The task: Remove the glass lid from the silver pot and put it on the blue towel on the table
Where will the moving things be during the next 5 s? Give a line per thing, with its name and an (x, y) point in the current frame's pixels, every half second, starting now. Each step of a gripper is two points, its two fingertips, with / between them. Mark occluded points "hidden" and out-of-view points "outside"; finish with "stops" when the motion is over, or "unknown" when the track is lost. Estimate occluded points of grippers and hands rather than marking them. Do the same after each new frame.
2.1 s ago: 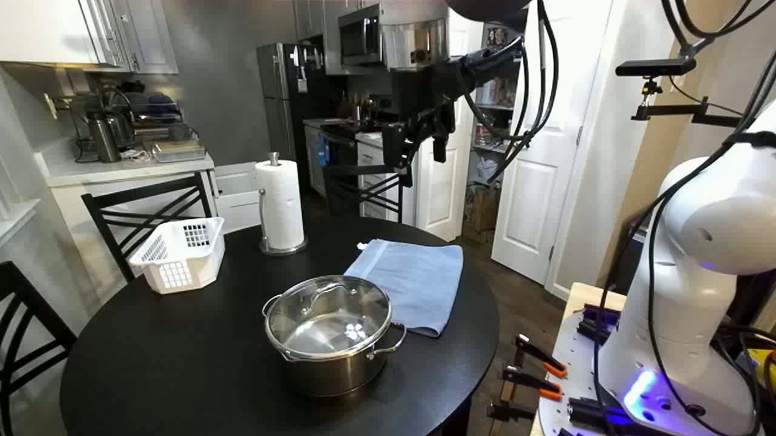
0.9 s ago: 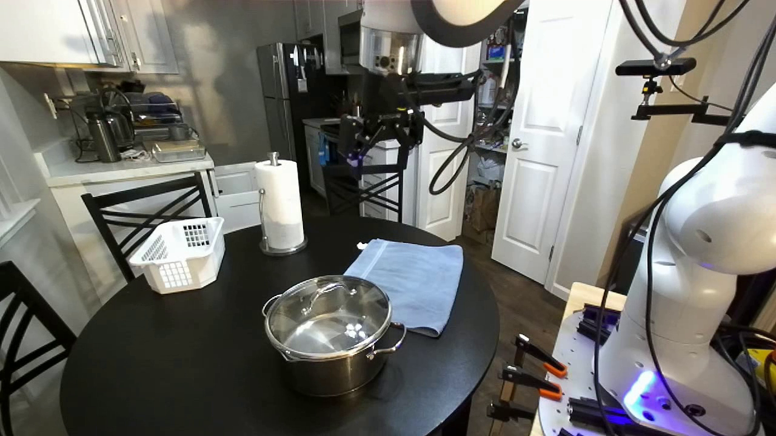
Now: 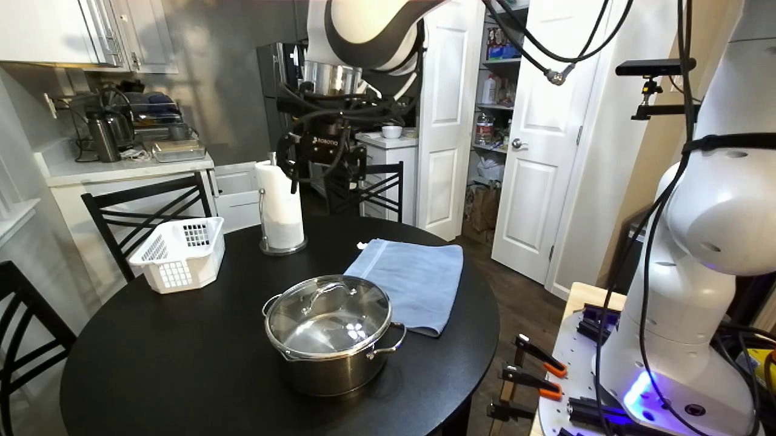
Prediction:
gripper: (344, 200)/(297, 193) (322, 217)/(279, 205) (326, 215)/(284, 203) (303, 257)/(271, 241) (300, 287)/(276, 269) (311, 296)/(293, 279) (335, 296)/(320, 277) (342, 301)/(319, 281) (349, 298)/(328, 278) (338, 299)/(319, 279) (330, 298)/(320, 288)

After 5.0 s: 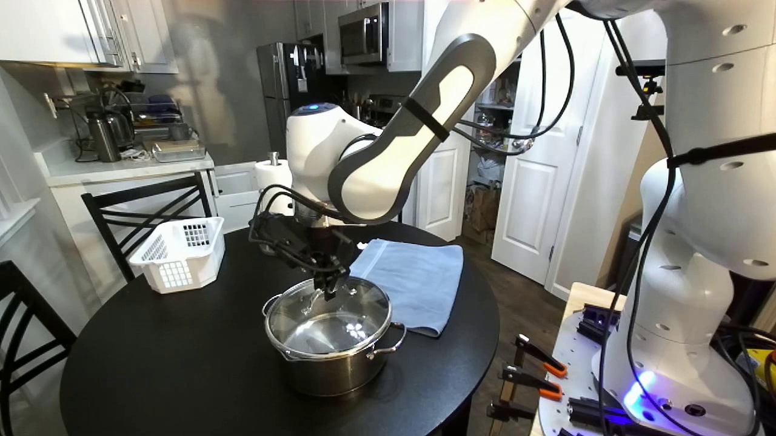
glass lid: (327, 316) (334, 317) (336, 311) (345, 289) (365, 277) (390, 269) (416, 260) (424, 248) (431, 235) (431, 229) (415, 237)
gripper: (330, 298)/(320, 288) (336, 294)/(331, 290) (339, 288)/(334, 283) (348, 265)/(344, 261) (369, 255)/(366, 252) (389, 246)/(387, 242) (417, 240)/(416, 237) (430, 233)/(430, 229) (438, 214)/(440, 212) (432, 206)/(434, 204) (417, 210)/(418, 208)

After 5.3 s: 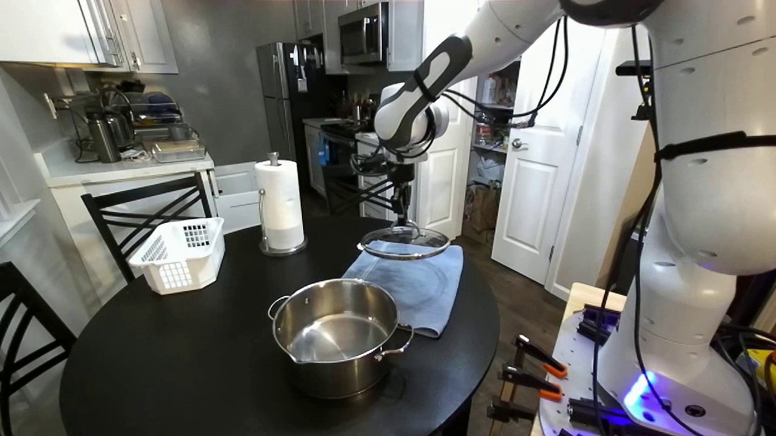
glass lid: (404, 242) (363, 262) (370, 265) (385, 275) (401, 284) (413, 290) (418, 290) (414, 291) (395, 296) (415, 294) (409, 285)
silver pot: (337, 338) (333, 343) (330, 349) (327, 352) (324, 355) stops
gripper: (403, 224)/(404, 222) (361, 245)/(363, 242) (369, 247)/(372, 244) (385, 259)/(388, 257) (404, 272)/(407, 270) (416, 266)/(420, 264) (419, 266)/(423, 264) (413, 270)/(417, 268) (394, 276)/(398, 274) (418, 274)/(422, 271) (435, 266)/(440, 263)

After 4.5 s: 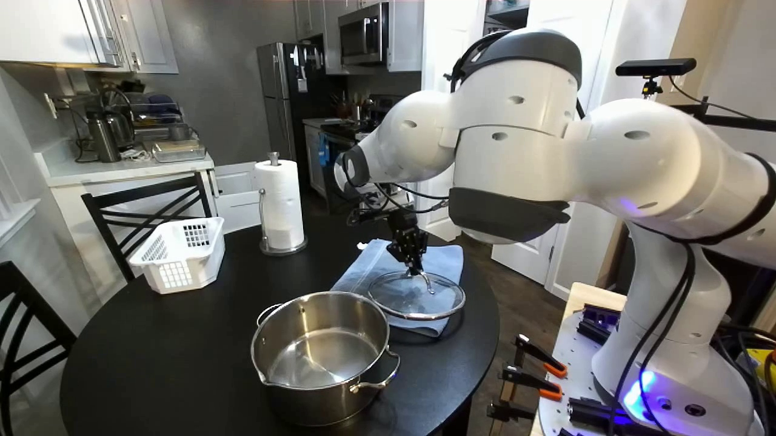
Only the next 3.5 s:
glass lid: (416, 294) (410, 285) (403, 276) (398, 267) (404, 260) (413, 258) (418, 271) (418, 271)
gripper: (416, 274)/(421, 272) (434, 266)/(439, 263) (414, 264)/(418, 261) (403, 250)/(407, 248) (402, 243)/(405, 240) (418, 242)/(423, 239) (417, 237)/(428, 231) (417, 237)/(428, 231)

